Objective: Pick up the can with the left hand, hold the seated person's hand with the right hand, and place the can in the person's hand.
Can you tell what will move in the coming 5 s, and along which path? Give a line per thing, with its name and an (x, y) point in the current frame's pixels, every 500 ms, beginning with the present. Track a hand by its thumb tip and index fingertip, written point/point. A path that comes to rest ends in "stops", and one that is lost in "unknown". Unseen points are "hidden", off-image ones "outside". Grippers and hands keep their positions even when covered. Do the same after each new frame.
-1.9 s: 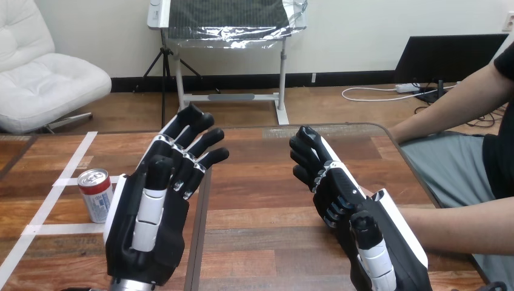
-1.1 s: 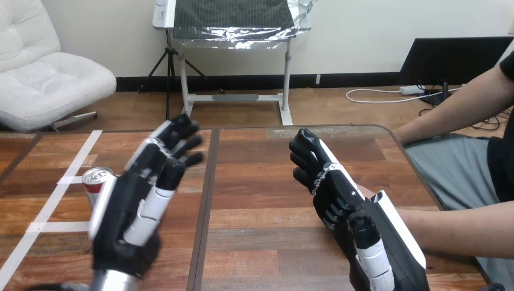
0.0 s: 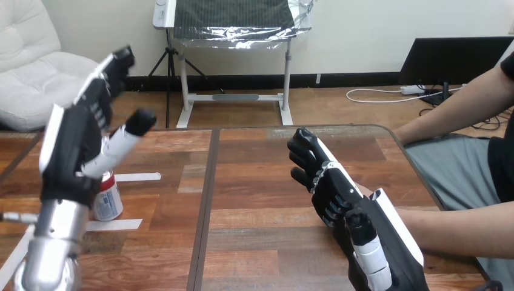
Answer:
left robot hand: (150, 114)/(129, 51) (153, 104)/(122, 44) (150, 101)/(112, 44) (142, 103)/(98, 50) (137, 107)/(91, 57) (134, 112)/(86, 66) (130, 116)/(80, 73) (123, 121)/(70, 83) (119, 131)/(61, 98) (121, 139)/(62, 108) (124, 144)/(67, 114)
right robot hand: (354, 211)/(300, 130) (356, 210)/(300, 130) (358, 209)/(302, 129) (361, 209)/(304, 128) (363, 208)/(305, 128) stops

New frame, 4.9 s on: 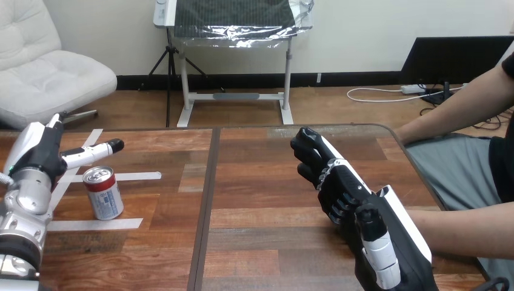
left robot hand: (124, 144)/(66, 113) (127, 145)/(71, 117) (136, 150)/(82, 124) (144, 154)/(93, 130) (150, 161)/(101, 136) (153, 167)/(105, 141) (152, 174)/(105, 143) (149, 182)/(104, 147) (145, 192)/(103, 153) (141, 202)/(103, 158) (138, 204)/(103, 161)
right robot hand: (366, 207)/(304, 129) (366, 207)/(303, 129) (366, 206)/(302, 129) (366, 205)/(301, 129) (367, 203)/(300, 129) (368, 203)/(301, 128) (370, 203)/(302, 127) (372, 202)/(303, 127) (374, 202)/(304, 126) stops

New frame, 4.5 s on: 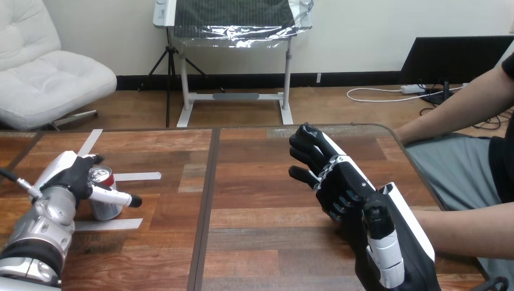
left robot hand: (141, 202)/(103, 158) (138, 204)/(103, 161) (135, 207)/(103, 164) (132, 209)/(103, 166) (129, 205)/(102, 166) (127, 199)/(103, 167) (125, 196)/(103, 168) (124, 196)/(102, 168) (124, 195)/(102, 169) (125, 195)/(103, 171) (127, 195)/(104, 173)

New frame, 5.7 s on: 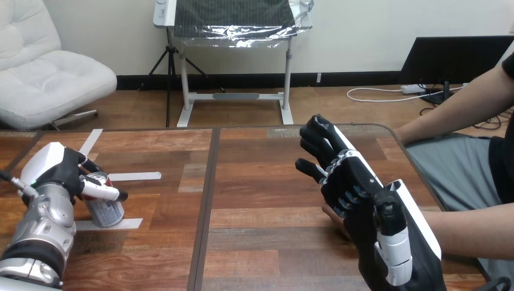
silver and red can: (102, 199) (103, 199) (104, 199) (108, 198) (112, 196) (116, 193) (119, 189) (124, 182) (131, 176) (140, 170) (152, 164)
left robot hand: (128, 196)/(104, 173) (128, 196)/(105, 174) (130, 195)/(108, 174) (133, 194)/(112, 173) (136, 192)/(116, 171) (140, 190)/(120, 167) (143, 187)/(125, 164) (149, 182)/(131, 157) (156, 177)/(138, 151) (164, 172)/(148, 145) (174, 167)/(160, 139)
right robot hand: (388, 198)/(316, 117) (390, 198)/(318, 117) (390, 198)/(318, 117) (390, 198)/(318, 116) (390, 198)/(319, 115) (390, 198)/(318, 116) (388, 198)/(317, 116) (385, 198)/(316, 117) (380, 199)/(314, 119) (371, 195)/(312, 117) (360, 184)/(312, 109)

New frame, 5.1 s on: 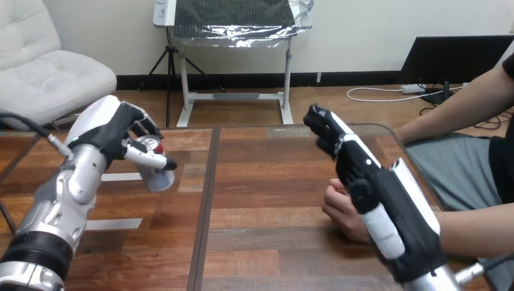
silver and red can: (154, 163) (161, 156) (167, 152) (169, 157) (169, 162) (170, 160) (172, 156) (173, 153) (173, 151) stops
left robot hand: (176, 166)/(162, 138) (183, 159)/(170, 131) (190, 155)/(176, 126) (191, 161)/(178, 132) (192, 165)/(179, 136) (193, 164)/(181, 134) (195, 160)/(183, 130) (195, 158)/(184, 127) (195, 155)/(184, 125) (196, 153)/(183, 123) (196, 150)/(183, 120)
right robot hand: (358, 182)/(312, 108) (353, 174)/(317, 105) (348, 167)/(322, 102) (341, 168)/(328, 100) (341, 172)/(336, 104) (347, 183)/(344, 110) (355, 194)/(351, 121) (363, 206)/(357, 136) (370, 216)/(363, 148) (376, 224)/(368, 158) (383, 232)/(372, 168)
person's hand: (331, 182)/(341, 193) (330, 182)/(340, 193) (330, 182)/(340, 193) (328, 183)/(339, 194) (327, 184)/(337, 195) (325, 185)/(337, 195) (324, 185)/(336, 195) (323, 186)/(334, 196) (322, 187)/(333, 196) stops

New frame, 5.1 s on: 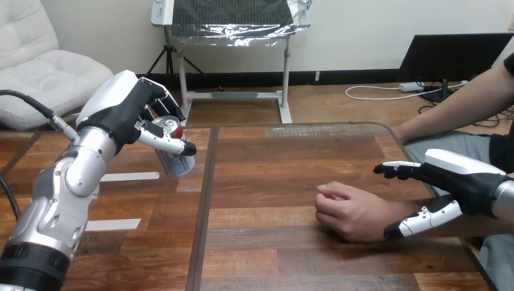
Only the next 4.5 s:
right robot hand: (384, 234)/(373, 170) (392, 246)/(375, 178) (398, 256)/(376, 185) (403, 261)/(375, 190) (410, 264)/(375, 192) (418, 264)/(379, 194) (421, 261)/(385, 196) (420, 255)/(390, 197) (418, 249)/(395, 197) (417, 247)/(400, 196)

